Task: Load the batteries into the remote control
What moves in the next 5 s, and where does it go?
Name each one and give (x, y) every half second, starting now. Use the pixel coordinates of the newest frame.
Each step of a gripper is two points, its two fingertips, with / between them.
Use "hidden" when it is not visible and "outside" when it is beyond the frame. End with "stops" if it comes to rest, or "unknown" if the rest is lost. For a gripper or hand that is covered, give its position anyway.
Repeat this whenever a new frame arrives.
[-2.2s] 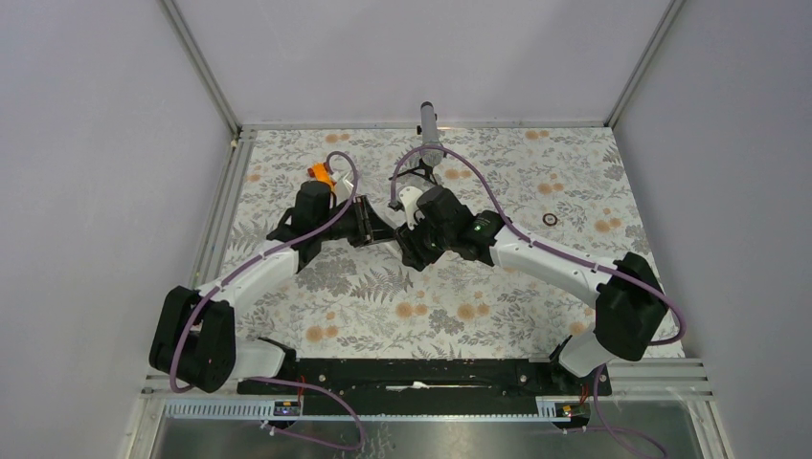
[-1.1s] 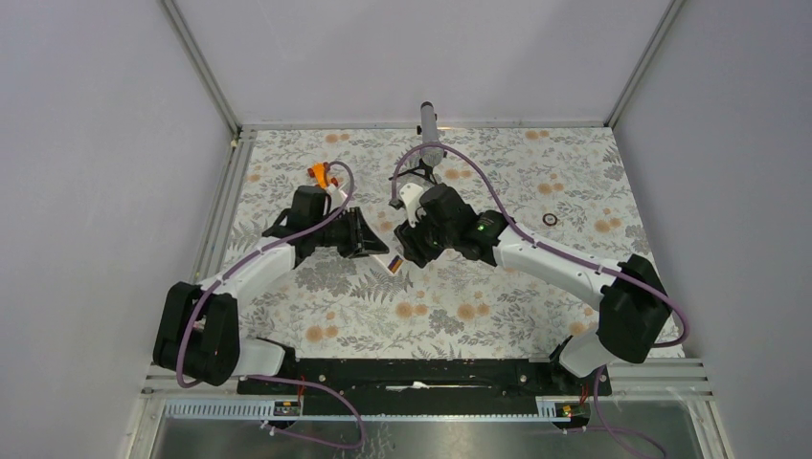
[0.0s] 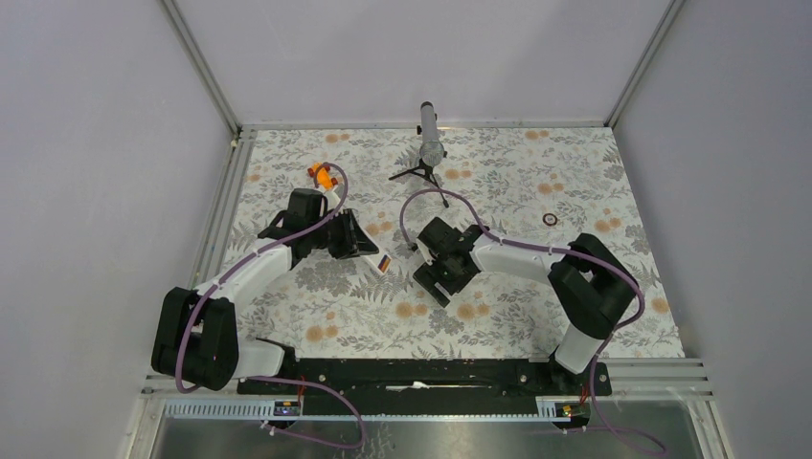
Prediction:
white remote control: (372, 252) (372, 252) (372, 252) (372, 252) (372, 252) (372, 252) (373, 250) (340, 241) (291, 229) hidden hidden
white battery cover: (440, 290) (449, 295) (448, 293) (445, 290) (447, 291) (447, 290) (380, 289) (351, 288) (354, 286) (327, 290) hidden
black and orange battery: (383, 262) (383, 262) (383, 262) (383, 262) (383, 262) (383, 261) (384, 259) (353, 247) (306, 231) hidden hidden
black and orange battery: (386, 265) (386, 265) (386, 265) (386, 265) (386, 265) (387, 264) (388, 261) (356, 248) (308, 231) hidden hidden
robot's left gripper: (373, 251)/(377, 249) (374, 251)/(377, 249) (374, 250)/(378, 249) (374, 250)/(378, 249) (375, 250)/(378, 248) (375, 250)/(378, 248) (375, 248)/(379, 247) (360, 238)/(363, 236) (280, 228)/(284, 224) (245, 239)/(250, 235) (264, 235)/(269, 231)
robot's right gripper: (442, 302)/(461, 282) (447, 304)/(466, 284) (442, 300)/(461, 279) (442, 297)/(459, 278) (445, 297)/(461, 280) (444, 298)/(461, 280) (448, 296)/(459, 284) (435, 294)/(451, 279) (348, 302)/(366, 276) (327, 293)/(344, 269) (385, 284)/(401, 271)

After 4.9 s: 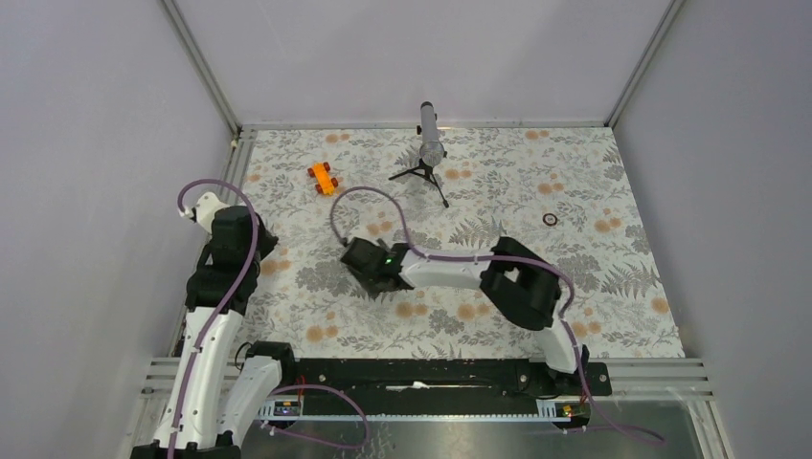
white remote control: hidden (293, 233) (299, 231) (307, 229) (310, 230) (310, 232) (308, 235) (304, 237) stops
white battery cover: hidden (420, 282) (435, 289) (435, 289) (433, 293) (431, 297) hidden hidden (409, 293) (403, 294) hidden
black and orange battery: hidden (307, 233) (313, 229) (321, 229) (324, 232) (325, 234) (322, 236) (318, 238) stops
black and orange battery: hidden (310, 233) (316, 229) (324, 229) (327, 232) (328, 234) (325, 236) (320, 238) stops
robot's left gripper: (259, 236)/(264, 231) (292, 233)/(297, 229) (299, 226)/(303, 223) (309, 225)/(313, 222) (311, 229)/(315, 225) (311, 229)/(315, 226) (309, 233)/(313, 230) (304, 232)/(308, 229) stops
robot's right gripper: (375, 285)/(391, 271) (420, 291)/(450, 280) (447, 252)/(464, 250) (447, 271)/(450, 270) (441, 277)/(447, 276) (439, 301)/(445, 300) (413, 308)/(422, 304) (399, 301)/(422, 285) (409, 303)/(424, 276) (404, 303)/(414, 276) (408, 303)/(414, 285)

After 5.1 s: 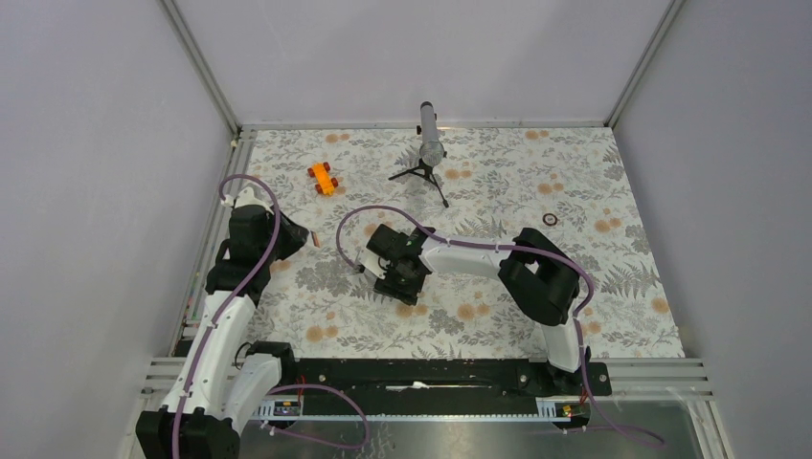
white remote control: (301, 236) (315, 232) (354, 246) (374, 253) stops
black and orange battery: (315, 238) (330, 235) hidden hidden (388, 271) (388, 271) hidden hidden hidden hidden hidden
black and orange battery: (317, 238) (332, 235) hidden hidden (391, 273) (391, 274) hidden hidden hidden hidden hidden
robot's left gripper: (300, 233)/(305, 230) (317, 229)/(321, 227) (363, 242)/(366, 241) (379, 249)/(382, 248) (381, 254)/(384, 254) (381, 254)/(384, 254) stops
robot's right gripper: (408, 302)/(414, 285) (411, 302)/(418, 285) (404, 284)/(414, 267) (398, 272)/(408, 255) stops

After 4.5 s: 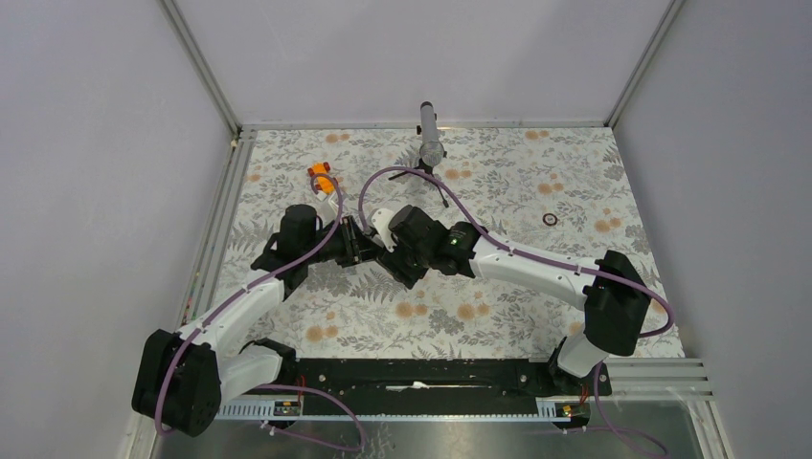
white remote control: (377, 255) (378, 254) (379, 253) (379, 251) (379, 249) (377, 249) (379, 243) (381, 232) (379, 220) (376, 210) (372, 198)
white battery cover: hidden hidden hidden hidden hidden (391, 260) (393, 254) (395, 242) (392, 229) (390, 217) (387, 204)
robot's left gripper: (385, 254)/(388, 253) (387, 254)/(390, 253) (389, 255)/(392, 253) (390, 251)/(392, 249) (392, 251)/(394, 250) (386, 247)/(387, 245) (384, 243)/(385, 240) (384, 227)/(385, 224) (383, 216)/(383, 213) (382, 207)/(381, 204) (377, 193)/(375, 189)
robot's right gripper: (397, 277)/(407, 261) (399, 277)/(410, 261) (399, 278)/(410, 262) (398, 274)/(410, 258) (393, 272)/(410, 253) (381, 261)/(407, 238) (388, 236)/(420, 228) (391, 230)/(419, 234) (394, 221)/(410, 225) (390, 212)/(398, 214) (381, 197)/(386, 198)

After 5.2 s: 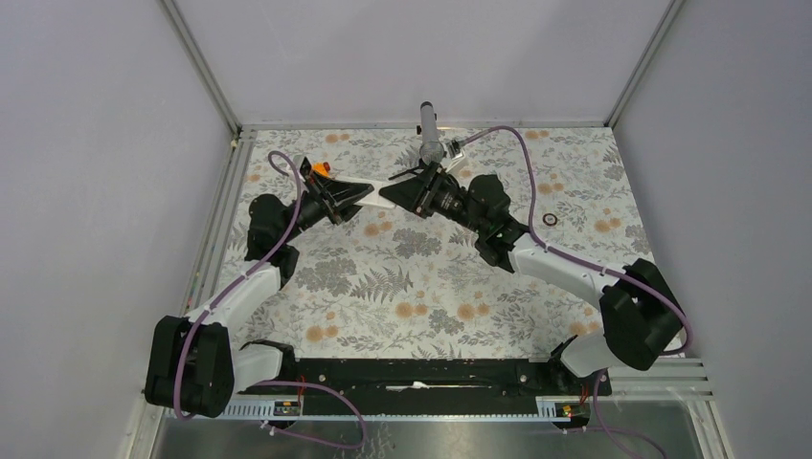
white remote control: (370, 194) (372, 196) (375, 204) (373, 205) (369, 197) (368, 193) (373, 200) (378, 216) (377, 227) (377, 228) (400, 218)
white battery cover: (386, 199) (388, 201) hidden (387, 214) (384, 205) (383, 200) (387, 210) (391, 230) (388, 245) (387, 246) (409, 235)
robot's left gripper: (376, 190)/(374, 186) (378, 194)/(377, 190) (382, 202)/(381, 199) (378, 202)/(377, 198) (374, 197)/(372, 193) (374, 190)/(373, 187) (384, 205)/(385, 202) (384, 216)/(385, 214) (384, 228)/(384, 227) (383, 231)/(383, 231) (360, 217)/(375, 215)
robot's right gripper: (379, 192)/(383, 194) (377, 195)/(381, 197) (374, 207)/(384, 208) (380, 206)/(393, 207) (387, 204)/(389, 204) (384, 196)/(386, 197) (381, 206)/(389, 209) (400, 221)/(413, 210) (395, 245)/(400, 235) (387, 245)/(388, 243) (406, 234)/(410, 232)

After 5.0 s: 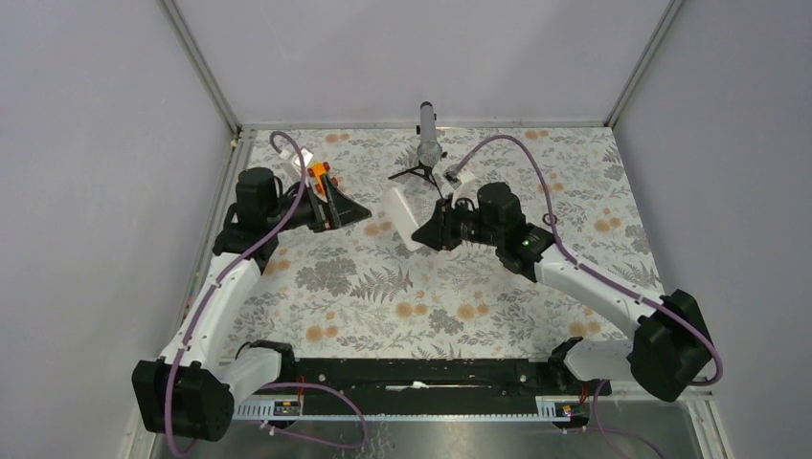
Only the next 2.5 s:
white remote control: (402, 217) (488, 242) (501, 246) stops
robot's left gripper: (353, 215)/(371, 212) (321, 212)/(348, 203) (313, 211)/(341, 200) (303, 208)/(335, 198) (275, 197)/(312, 187) (248, 192)/(288, 179)
robot's right gripper: (413, 235)/(417, 233) (498, 256)/(505, 256) (508, 256)/(514, 255) (481, 257)/(505, 253) (523, 187)/(564, 194) (616, 156)/(661, 182)

